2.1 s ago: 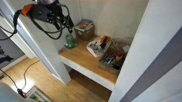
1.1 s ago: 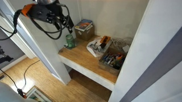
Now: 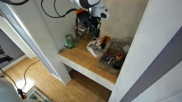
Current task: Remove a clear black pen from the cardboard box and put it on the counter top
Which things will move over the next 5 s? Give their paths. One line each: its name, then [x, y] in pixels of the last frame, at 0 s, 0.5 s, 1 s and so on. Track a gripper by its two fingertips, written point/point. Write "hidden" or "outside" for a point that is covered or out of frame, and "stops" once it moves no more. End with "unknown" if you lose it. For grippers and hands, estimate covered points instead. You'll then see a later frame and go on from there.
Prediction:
gripper: [95, 40]/[91, 33] [102, 46]/[100, 38] [104, 52]/[104, 44] [104, 51]/[105, 44] [107, 55]/[107, 48] [109, 56]/[109, 51] [109, 56]/[109, 53] [109, 57]/[109, 54] [109, 57]/[109, 54] stops

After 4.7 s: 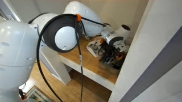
clear black pen: [109, 58] [109, 56] [109, 52] [108, 47] [103, 43] [95, 42] [90, 42] [87, 44] [82, 47] [80, 49] [78, 50]
gripper: [109, 57]/[110, 56] [108, 54]/[108, 54] [108, 52]/[108, 51] [107, 48]/[108, 47] [106, 41]/[105, 40] [95, 39]/[94, 38] [91, 39]/[90, 38] [86, 40]/[85, 39] [81, 47]/[80, 47] [81, 49]/[80, 49] [76, 50]/[75, 49]

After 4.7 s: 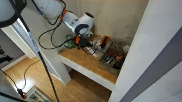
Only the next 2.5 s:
clear black pen: [79, 49] [77, 51] [75, 53] stops
gripper: [79, 49]/[78, 49] [75, 51]/[74, 50] [75, 53]/[73, 53] [75, 55]/[74, 55] [76, 56]/[75, 56] [79, 52]/[75, 52]

